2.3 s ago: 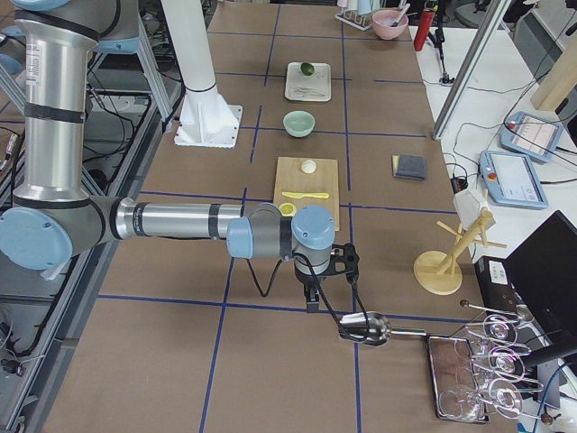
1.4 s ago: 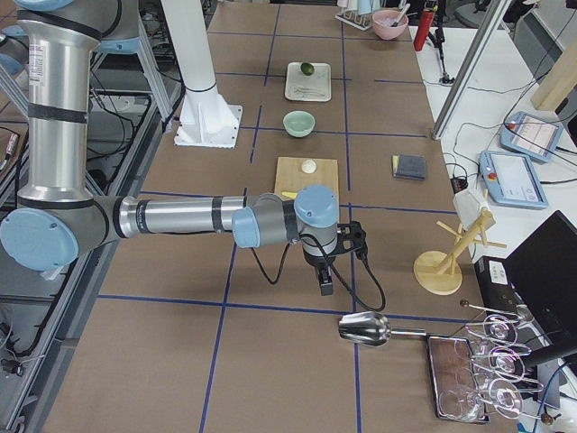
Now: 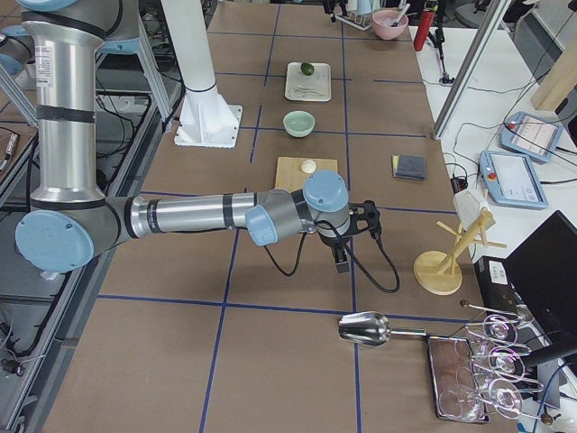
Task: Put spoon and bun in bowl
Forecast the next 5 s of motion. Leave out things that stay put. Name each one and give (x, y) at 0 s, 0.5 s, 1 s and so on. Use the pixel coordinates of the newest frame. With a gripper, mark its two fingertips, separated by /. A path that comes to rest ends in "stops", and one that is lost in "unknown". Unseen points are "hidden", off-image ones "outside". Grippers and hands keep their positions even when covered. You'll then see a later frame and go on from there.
white spoon: (307, 90) (307, 90) (307, 90) (307, 90) (307, 90) (307, 90) (307, 92) (307, 94) (306, 102) (306, 111) (306, 119)
robot's left gripper: (347, 17)/(336, 23) (332, 50)/(325, 56) (323, 75)/(319, 83) (319, 84)/(314, 93) (318, 90)/(314, 97) (316, 94)/(315, 95) (317, 90)/(316, 92) (319, 98)/(320, 99) (313, 113)/(314, 115) (311, 112)/(313, 116) (320, 82)/(317, 92)
robot's right gripper: (337, 236)/(343, 266) (336, 236)/(342, 266) (336, 236)/(342, 266) (336, 236)/(342, 266) (336, 236)/(342, 266) (336, 236)/(343, 266) (337, 235)/(343, 265) (337, 235)/(343, 265) (336, 235)/(343, 265) (337, 234)/(343, 264) (338, 223)/(346, 253)

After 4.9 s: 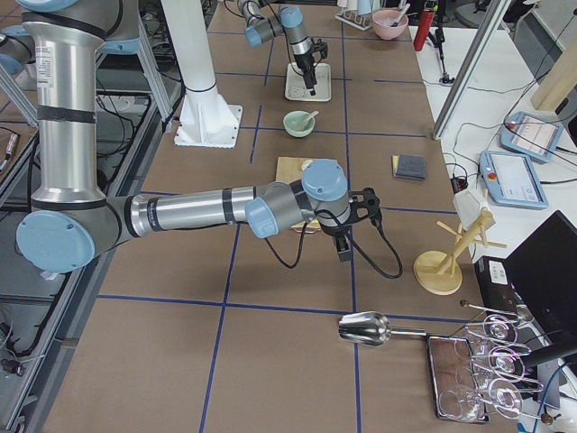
white round bun: (308, 166) hidden hidden hidden hidden (308, 166) (308, 161) (309, 144) (309, 127) (303, 122) (297, 127)
robot's left gripper: (316, 88)/(315, 98) (347, 44)/(338, 55) (348, 4)/(339, 12) outside stops
robot's right gripper: (338, 225)/(345, 255) (339, 208)/(351, 235) (337, 193)/(350, 218) (340, 167)/(350, 190) (320, 151)/(327, 169) (306, 159)/(312, 174) (301, 160)/(305, 171) (303, 159)/(304, 161) (308, 120)/(309, 122) (301, 107)/(303, 116) (311, 105)/(316, 119)

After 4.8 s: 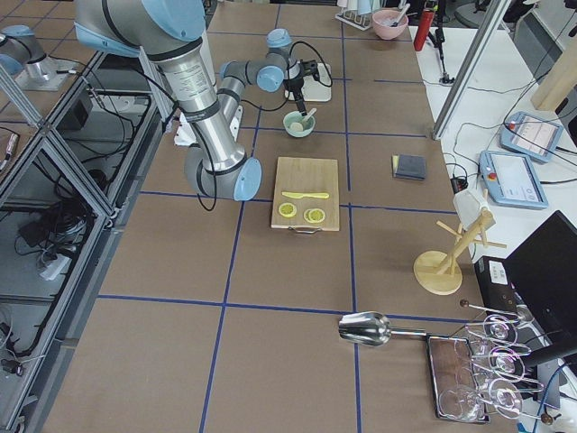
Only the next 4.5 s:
robot's right gripper: (302, 102)/(305, 116) (331, 121)/(340, 135) (359, 162)/(375, 179) (369, 214)/(388, 236) (336, 272)/(349, 302) (319, 290)/(329, 321) stops

